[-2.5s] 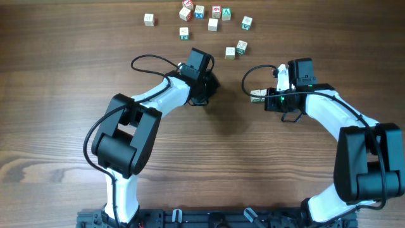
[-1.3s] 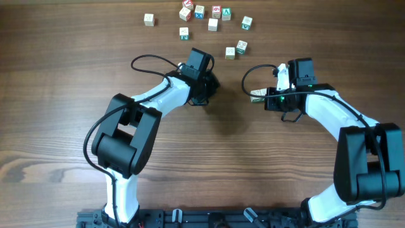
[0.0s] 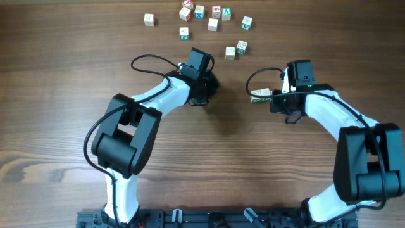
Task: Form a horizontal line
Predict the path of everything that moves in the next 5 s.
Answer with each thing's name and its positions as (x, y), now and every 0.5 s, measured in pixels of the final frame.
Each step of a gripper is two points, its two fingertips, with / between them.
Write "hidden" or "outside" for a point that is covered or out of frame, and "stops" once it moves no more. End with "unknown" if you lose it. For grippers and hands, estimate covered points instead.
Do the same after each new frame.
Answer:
right gripper: (277, 103)/(277, 105) (277, 102)/(277, 104) (276, 101)/(276, 103) (276, 100)/(276, 102) (276, 101)/(276, 103) (278, 101)/(278, 103) (281, 94)/(281, 97) (280, 92)/(280, 95) stops

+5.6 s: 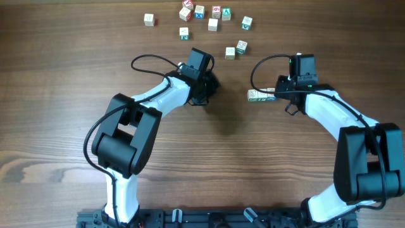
right gripper: (282, 89)/(282, 92) (277, 91)/(277, 93) (275, 92)/(275, 95) (273, 93)/(273, 96) (273, 93)/(273, 96) (274, 84)/(274, 86) (272, 77)/(272, 80) (269, 76)/(269, 79) (267, 79)/(267, 81) (266, 83)/(266, 85) (266, 85)/(266, 87)

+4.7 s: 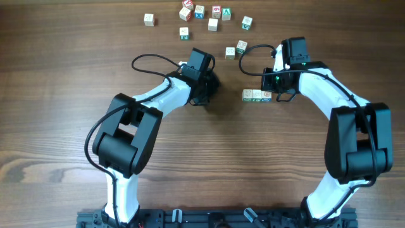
right gripper: (266, 84)/(266, 87) (266, 85)/(266, 88) (266, 84)/(266, 87) (266, 86)/(266, 88) (270, 86)/(270, 89) (275, 86)/(275, 89) (277, 106)/(277, 109) (270, 104)/(270, 106) (268, 101)/(268, 104) (268, 100)/(268, 103) (278, 102)/(278, 104)

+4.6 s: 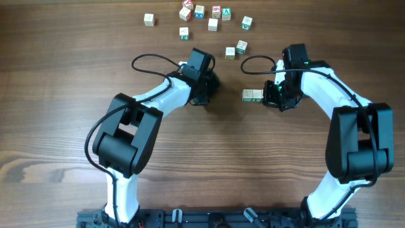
left gripper: (211, 85)/(213, 87) (211, 85)/(213, 87) (211, 85)/(213, 87) (211, 85)/(213, 87) (211, 85)/(213, 87) (211, 85)/(213, 87) (211, 85)/(213, 87) (211, 85)/(213, 87) (211, 85)/(213, 87) (194, 88)/(196, 89) (170, 93)/(172, 94)
right gripper: (268, 100)/(268, 103) (281, 102)/(281, 104) (277, 96)/(277, 98) (273, 89)/(273, 92) (268, 83)/(268, 85) (268, 84)/(268, 86) (268, 84)/(268, 87) (268, 84)/(268, 87) (268, 82)/(268, 85) (289, 75)/(289, 77) (316, 67)/(316, 71)

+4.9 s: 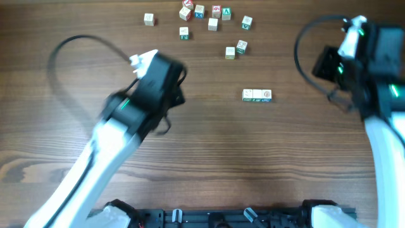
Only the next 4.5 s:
left gripper: (171, 91)/(173, 92) (166, 98)/(168, 99) (161, 104)/(163, 106) (156, 111)/(158, 112) (156, 110)/(159, 111) (157, 110)/(159, 111) (156, 109)/(160, 111) (154, 108)/(162, 112) (150, 106)/(166, 114) (146, 104)/(169, 116)
right gripper: (318, 66)/(318, 69) (305, 74)/(305, 77) (291, 82)/(291, 85) (277, 90)/(278, 92) (275, 91)/(275, 93) (273, 91)/(273, 94) (280, 87)/(280, 89) (300, 93)/(308, 94) (321, 126)/(347, 121) (343, 159)/(387, 148)

